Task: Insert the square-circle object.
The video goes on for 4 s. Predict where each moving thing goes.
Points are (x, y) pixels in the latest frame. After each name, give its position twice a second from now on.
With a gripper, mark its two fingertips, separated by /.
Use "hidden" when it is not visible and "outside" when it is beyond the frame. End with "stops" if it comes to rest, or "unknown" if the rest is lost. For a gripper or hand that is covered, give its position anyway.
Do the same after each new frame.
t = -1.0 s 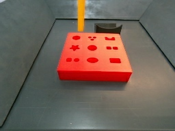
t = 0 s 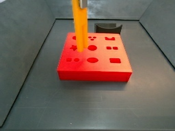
orange two-pronged square-circle peg: (81, 24) (76, 32) (74, 31) (72, 33) (70, 35) (70, 36) (70, 36) (72, 41) (71, 48)
gripper: (85, 8)/(74, 6) (78, 22)/(72, 18) (74, 22)/(73, 17) (69, 24)/(72, 19) (67, 27)/(71, 21) (67, 27)/(71, 22) (67, 28)/(70, 22) (70, 32)/(73, 27) (68, 40)/(71, 34)

